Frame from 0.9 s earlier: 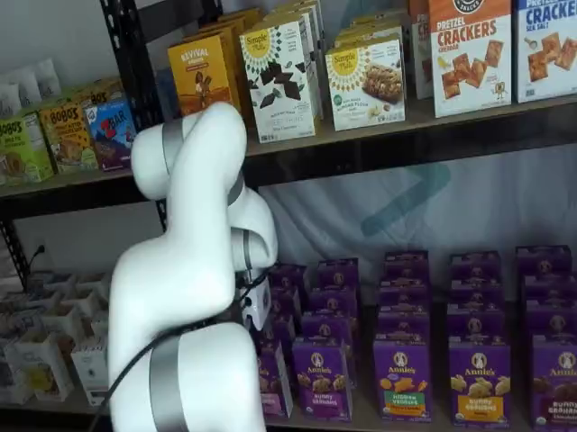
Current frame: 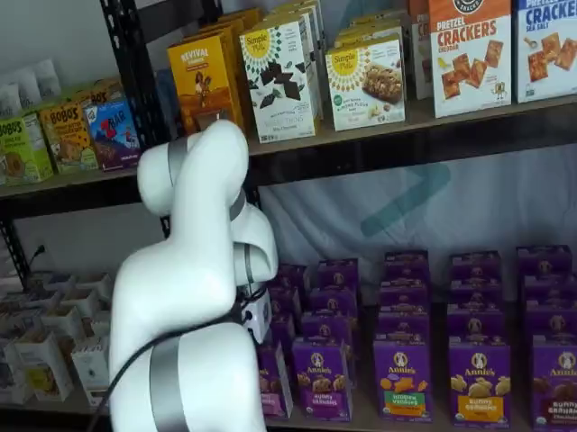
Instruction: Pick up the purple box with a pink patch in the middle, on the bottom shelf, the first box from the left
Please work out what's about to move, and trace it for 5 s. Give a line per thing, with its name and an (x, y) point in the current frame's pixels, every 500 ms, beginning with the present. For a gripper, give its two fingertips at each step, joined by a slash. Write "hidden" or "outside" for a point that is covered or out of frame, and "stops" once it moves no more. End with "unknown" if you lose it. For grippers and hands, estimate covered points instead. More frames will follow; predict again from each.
gripper: (258, 366)/(268, 340) (259, 370)/(268, 344) (261, 361)/(271, 335) (262, 359)/(272, 334) (264, 369)/(273, 343) (261, 373)/(271, 347) (261, 373)/(268, 352) stops

